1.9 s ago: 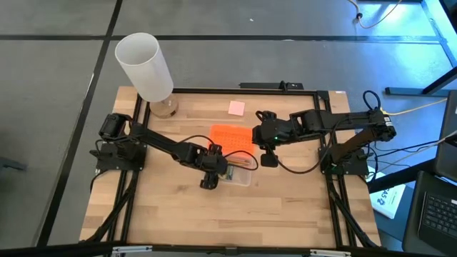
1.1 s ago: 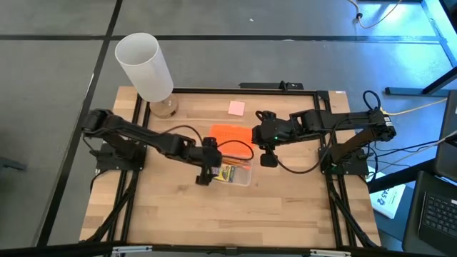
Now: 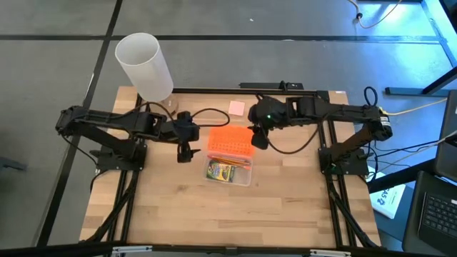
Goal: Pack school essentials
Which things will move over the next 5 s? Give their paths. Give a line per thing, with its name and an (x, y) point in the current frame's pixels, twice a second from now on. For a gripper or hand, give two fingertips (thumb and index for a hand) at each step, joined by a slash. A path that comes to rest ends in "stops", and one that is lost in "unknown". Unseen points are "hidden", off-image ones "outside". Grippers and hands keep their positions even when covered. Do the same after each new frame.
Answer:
human hand: outside outside outside outside (271, 251)/(273, 234) (269, 252)/(271, 237) (267, 251)/(269, 238) (264, 246)/(268, 235) (261, 241)/(268, 231) (258, 237)/(264, 227) (257, 235)/(262, 225)
robot's left gripper: (200, 129)/(200, 149) (195, 132)/(195, 153) (193, 131)/(193, 151) (194, 116)/(197, 136) (191, 102)/(198, 121) stops
robot's right gripper: (248, 128)/(250, 122) (246, 119)/(252, 106) (238, 105)/(243, 93) (244, 102)/(246, 90) (244, 102)/(246, 90) (244, 102)/(246, 90) (241, 107)/(242, 95) (240, 110)/(241, 98) (239, 110)/(241, 96) (238, 114)/(239, 100) (238, 114)/(240, 101)

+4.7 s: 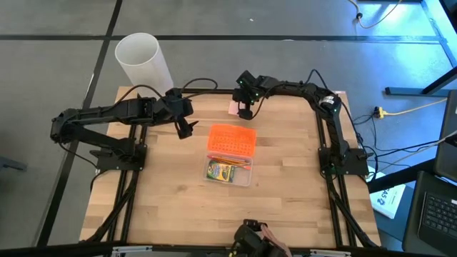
human hand: (257, 235)/(262, 226) (257, 234)/(261, 225) (256, 234)/(260, 225) (256, 235)/(261, 226) (260, 239)/(266, 230) (261, 241)/(267, 233) stops
robot's right gripper: (238, 113)/(239, 99) (238, 114)/(240, 100) (237, 115)/(238, 102) (237, 116)/(239, 102) (241, 118)/(244, 106) stops

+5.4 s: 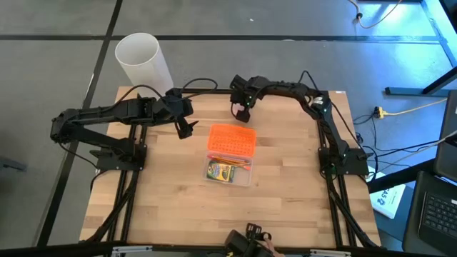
pink sticky note pad: (239, 109) (236, 107) (234, 119) (234, 147) (233, 164) hidden hidden hidden hidden hidden hidden
robot's left gripper: (192, 102)/(198, 121) (192, 102)/(198, 121) (192, 102)/(198, 121) (197, 115)/(198, 135) (197, 130)/(193, 150) (197, 134)/(192, 154) (197, 138)/(190, 158) (197, 140)/(189, 160) (199, 136)/(192, 156) stops
robot's right gripper: (241, 116)/(245, 105) (238, 114)/(241, 102) (237, 126)/(238, 113) (240, 158)/(241, 143) (235, 173)/(239, 157) (242, 179)/(245, 164) stops

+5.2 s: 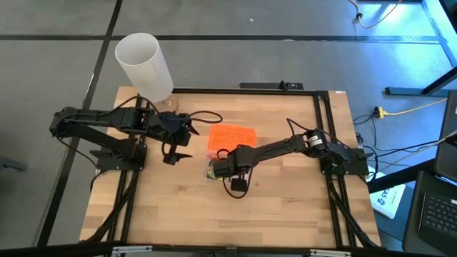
robot's left gripper: (199, 136)/(192, 156) (199, 136)/(192, 156) (199, 136)/(192, 156) (199, 136)/(192, 156) (211, 153)/(203, 172) (210, 156)/(206, 173) stops
robot's right gripper: (240, 178)/(242, 160) (241, 171)/(243, 152) (242, 152)/(245, 133) (244, 156)/(247, 138) (252, 150)/(256, 132) (257, 140)/(262, 123) (257, 137)/(262, 121) (260, 128)/(268, 116) (256, 130)/(264, 118) (255, 129)/(264, 118) (255, 134)/(264, 123)

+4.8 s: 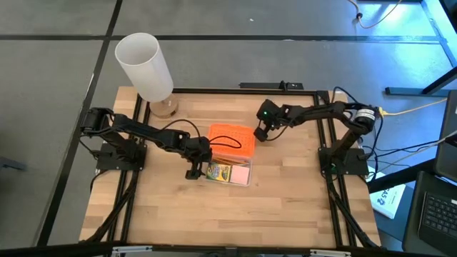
pink sticky note pad: (240, 174) (239, 174) (237, 174) (237, 173) (236, 172) (235, 171) (233, 170) (232, 170) (227, 175) (225, 177) (224, 177)
clear pencil case with orange lid: (230, 155) (228, 155) (225, 155) (224, 155) (222, 155) (220, 154) (217, 154) (216, 155) (213, 159) stops
yellow and green crayon box: (218, 171) (218, 172) (216, 174) (216, 174) (215, 174) (214, 174) (214, 173) (213, 173) (207, 175) stops
orange pencils: (231, 162) (229, 162) (226, 162) (226, 162) (224, 162) (222, 161) (220, 161) (219, 161) (216, 163) stops
robot's right gripper: (255, 132)/(264, 121) (252, 133)/(261, 122) (248, 137)/(253, 124) (246, 135)/(252, 122) (242, 132)/(248, 119) (239, 136)/(243, 122) (236, 139)/(239, 124) (234, 141)/(236, 126) (234, 145)/(234, 129) stops

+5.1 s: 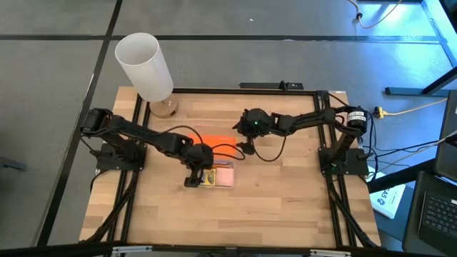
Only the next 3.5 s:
clear pencil case with orange lid: (211, 161) (208, 166) (208, 171) (206, 176) stops
robot's left gripper: (208, 165)/(204, 182) (203, 162)/(200, 181) (194, 156)/(192, 177) (187, 149)/(186, 170) (193, 156)/(191, 177) (193, 160)/(192, 180) (190, 159)/(190, 177) (195, 159)/(193, 178)
robot's right gripper: (232, 145)/(232, 129) (230, 151)/(229, 134) (225, 154)/(223, 136) (223, 167)/(219, 149) (222, 177)/(219, 157) (220, 175)/(219, 157) (220, 174)/(219, 156) (222, 171)/(221, 151)

